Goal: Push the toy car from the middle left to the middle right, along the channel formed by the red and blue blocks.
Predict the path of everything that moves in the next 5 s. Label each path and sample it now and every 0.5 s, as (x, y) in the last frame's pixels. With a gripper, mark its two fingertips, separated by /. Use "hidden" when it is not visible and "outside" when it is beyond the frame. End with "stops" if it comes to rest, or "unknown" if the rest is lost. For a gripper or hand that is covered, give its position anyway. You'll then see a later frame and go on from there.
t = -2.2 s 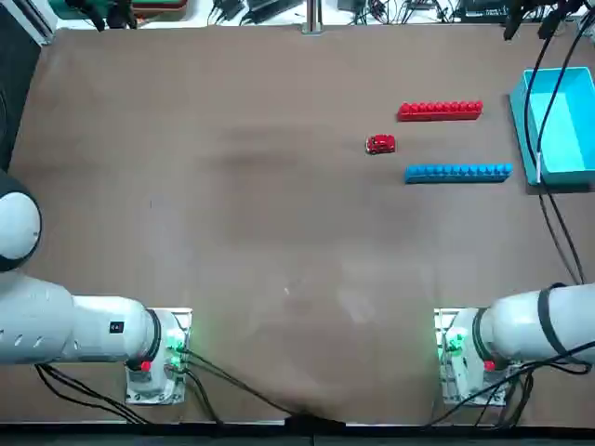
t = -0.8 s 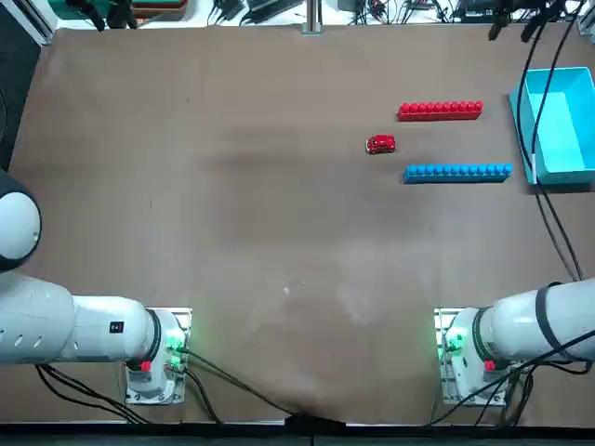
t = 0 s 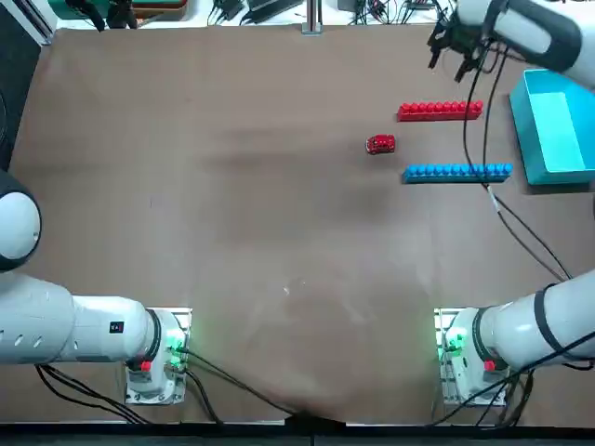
red toy car: (380, 144) (380, 144) (380, 144) (380, 144) (380, 144) (380, 144) (378, 144) (376, 144) (370, 145) (363, 146) (356, 146)
right gripper: (430, 67)/(457, 81) (413, 86)/(432, 104) (399, 102)/(410, 125) (392, 121)/(398, 138) (388, 125)/(393, 142) (385, 130)/(389, 147) (383, 131)/(387, 148) (381, 133)/(385, 149) (375, 133)/(379, 149) (368, 134)/(371, 150) (361, 134)/(365, 151)

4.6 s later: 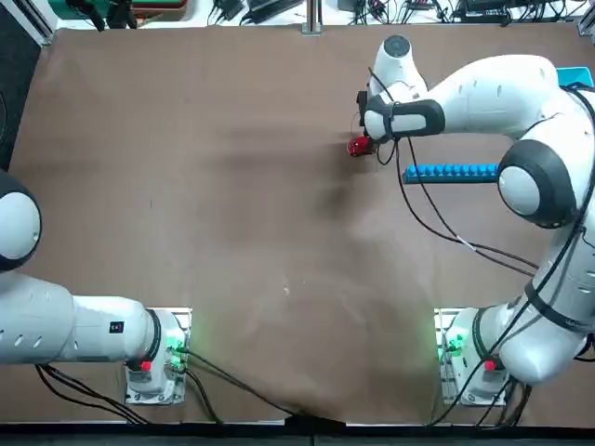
red toy car: (362, 146) (354, 146) (347, 147) (337, 147) (336, 147) hidden hidden hidden hidden (502, 128) (504, 128)
right gripper: (366, 134)/(370, 151) (360, 134)/(364, 151) (353, 135)/(357, 152) (343, 135)/(348, 152) (338, 134)/(343, 152) (337, 128)/(343, 147) (336, 121)/(342, 140) (335, 114)/(342, 133) (357, 92)/(371, 111) (386, 68)/(407, 85) (428, 55)/(456, 64)

